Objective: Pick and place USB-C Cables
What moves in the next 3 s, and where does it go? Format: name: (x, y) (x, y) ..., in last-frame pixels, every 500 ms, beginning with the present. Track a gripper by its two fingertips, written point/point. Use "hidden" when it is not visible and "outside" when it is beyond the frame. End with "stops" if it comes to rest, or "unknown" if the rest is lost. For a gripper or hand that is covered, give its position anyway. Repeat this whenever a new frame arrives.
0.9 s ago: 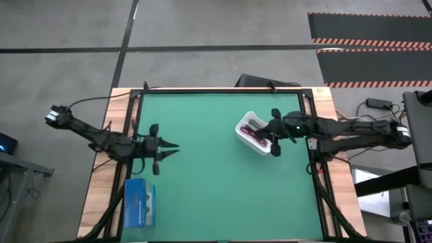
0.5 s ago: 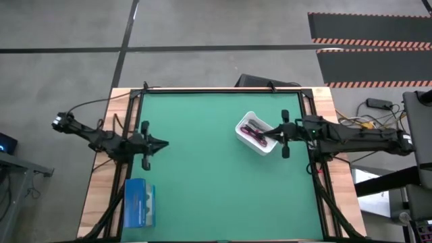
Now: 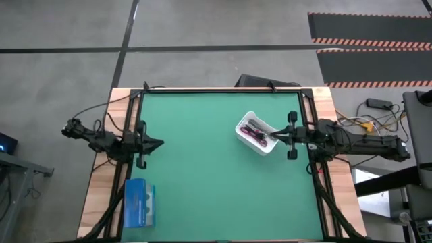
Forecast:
robot's right gripper: (270, 134)/(270, 134) (277, 137)/(277, 137) (277, 147)/(277, 147) stops

